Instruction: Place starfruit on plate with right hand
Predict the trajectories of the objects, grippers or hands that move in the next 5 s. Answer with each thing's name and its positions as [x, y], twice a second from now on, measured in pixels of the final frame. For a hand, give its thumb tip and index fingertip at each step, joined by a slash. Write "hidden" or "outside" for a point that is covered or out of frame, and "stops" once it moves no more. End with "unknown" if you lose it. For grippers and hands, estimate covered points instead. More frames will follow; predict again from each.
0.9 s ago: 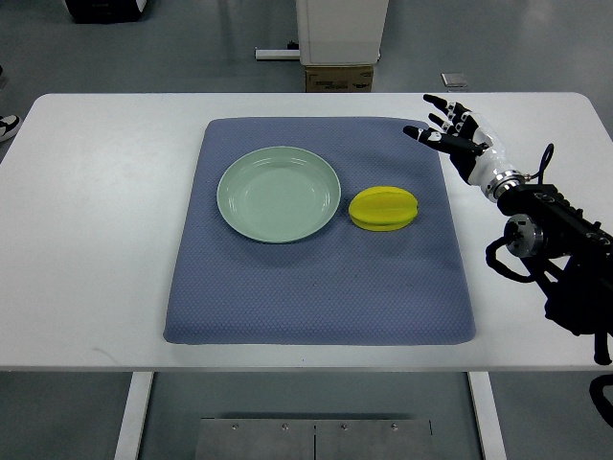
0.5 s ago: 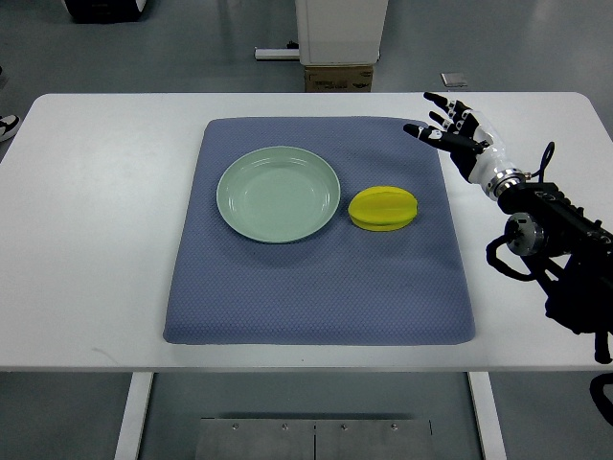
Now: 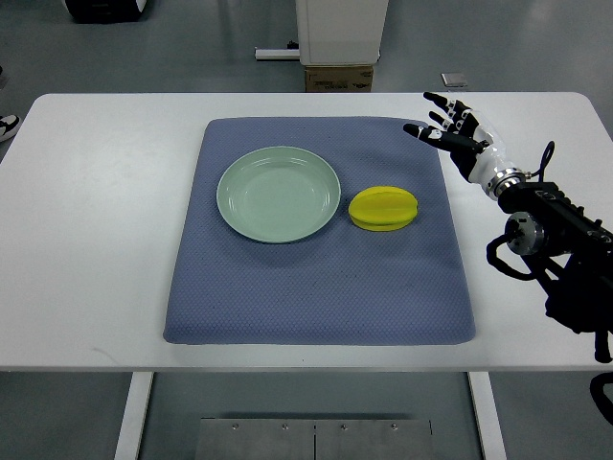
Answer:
yellow starfruit: [383, 208] [383, 208] [383, 208] [383, 208] [383, 208] [383, 208] [383, 208] [383, 208] [382, 206] [362, 186] [318, 153]
robot hand: [404, 127]/[424, 95] [403, 124]/[423, 91] [408, 120]/[428, 86] [404, 123]/[424, 88] [396, 131]/[413, 92] [381, 159]/[390, 110] [367, 201]/[365, 146] [367, 223]/[362, 170] [375, 227]/[369, 180] [354, 202]/[350, 161] [309, 170]/[306, 127]

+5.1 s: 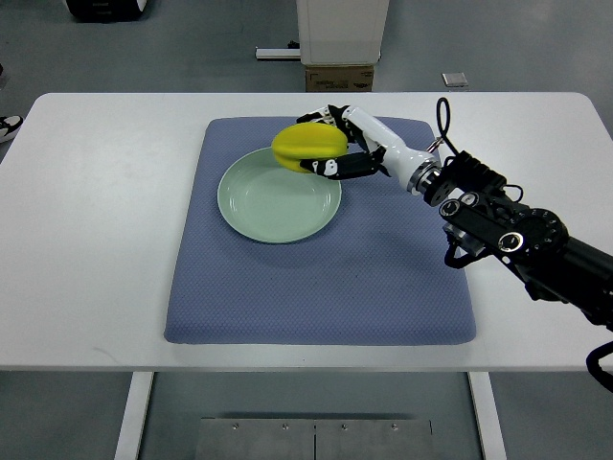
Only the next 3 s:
yellow starfruit: [309, 147] [305, 163] [298, 190] [301, 199] stops
robot hand: [301, 164]/[298, 121] [297, 180]/[291, 139] [291, 206]/[281, 168] [291, 212]/[277, 163] [319, 188]/[314, 140] [363, 149]/[376, 111] [406, 111]/[437, 82]

